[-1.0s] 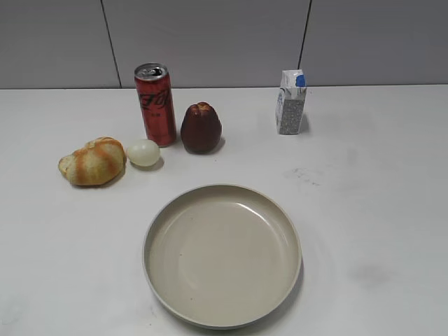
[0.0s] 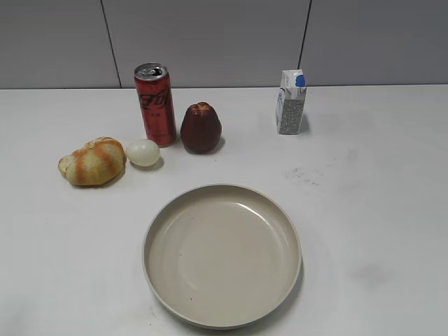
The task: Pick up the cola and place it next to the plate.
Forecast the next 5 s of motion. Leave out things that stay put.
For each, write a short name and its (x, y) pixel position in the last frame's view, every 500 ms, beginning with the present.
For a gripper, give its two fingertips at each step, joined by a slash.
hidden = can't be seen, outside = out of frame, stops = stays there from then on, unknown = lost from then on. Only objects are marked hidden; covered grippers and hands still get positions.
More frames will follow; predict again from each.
red cola can: (155, 104) (155, 104) (155, 104) (155, 104) (155, 104) (152, 92) (143, 65) (223, 57) (328, 143) (331, 184) (330, 197)
robot's left gripper: outside outside (99, 17)/(137, 27) (137, 58)/(169, 70) (142, 66)/(173, 77) (149, 78)/(172, 86) (136, 42)/(162, 52) (208, 4)/(237, 14) (334, 90)/(369, 112) (335, 152)/(365, 177) (333, 162)/(365, 190)

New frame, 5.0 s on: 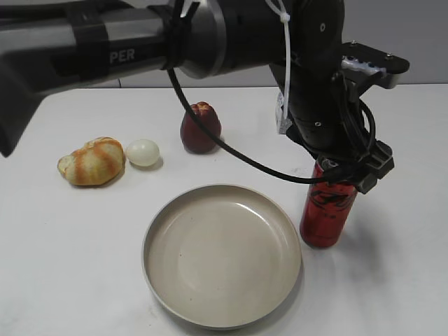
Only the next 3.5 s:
robot's left gripper: (332, 161)/(366, 191) (320, 100)/(361, 129) outside outside/(11, 91) outside outside stops

